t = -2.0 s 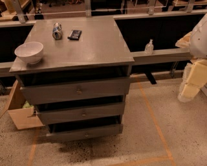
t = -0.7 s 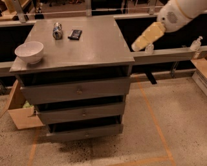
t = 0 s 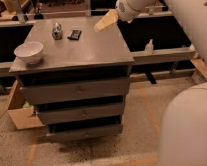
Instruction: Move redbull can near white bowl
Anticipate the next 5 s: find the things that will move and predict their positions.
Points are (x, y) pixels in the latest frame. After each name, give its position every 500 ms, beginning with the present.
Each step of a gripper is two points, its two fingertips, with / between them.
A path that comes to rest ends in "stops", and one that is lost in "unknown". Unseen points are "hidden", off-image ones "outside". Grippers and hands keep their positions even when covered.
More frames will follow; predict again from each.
robot gripper: (96, 29)/(98, 26) (94, 28)/(97, 25) (83, 23)/(86, 20) (75, 20)/(78, 17) (68, 20)/(71, 18) (62, 27)/(66, 24) (60, 29)/(64, 26) (59, 26)/(63, 23) (57, 26)/(62, 22) (52, 31)/(57, 27) (46, 37)/(51, 33)

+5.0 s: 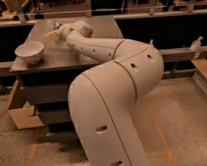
robot gripper: (46, 37)/(51, 33) (45, 38)/(51, 33) (44, 34)/(54, 29) (44, 32)/(58, 25) (46, 32)/(60, 27) (49, 32)/(61, 28) (53, 31)/(61, 29) (53, 30)/(61, 27) (54, 30)/(61, 27) (55, 32)/(61, 28) (54, 35)/(60, 31)

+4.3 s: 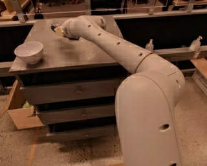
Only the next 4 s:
blue and silver Red Bull can: (59, 30) (58, 33) (57, 36) (56, 39) (54, 42) (51, 45) (51, 47) (53, 51) (53, 54)
robot gripper: (55, 31)/(61, 27) (54, 34)/(60, 30) (53, 37)/(59, 33) (52, 40)/(58, 36) (49, 42)/(55, 38) (47, 45)/(53, 41) (44, 47)/(52, 42) (39, 49)/(47, 43) (39, 47)/(45, 42)

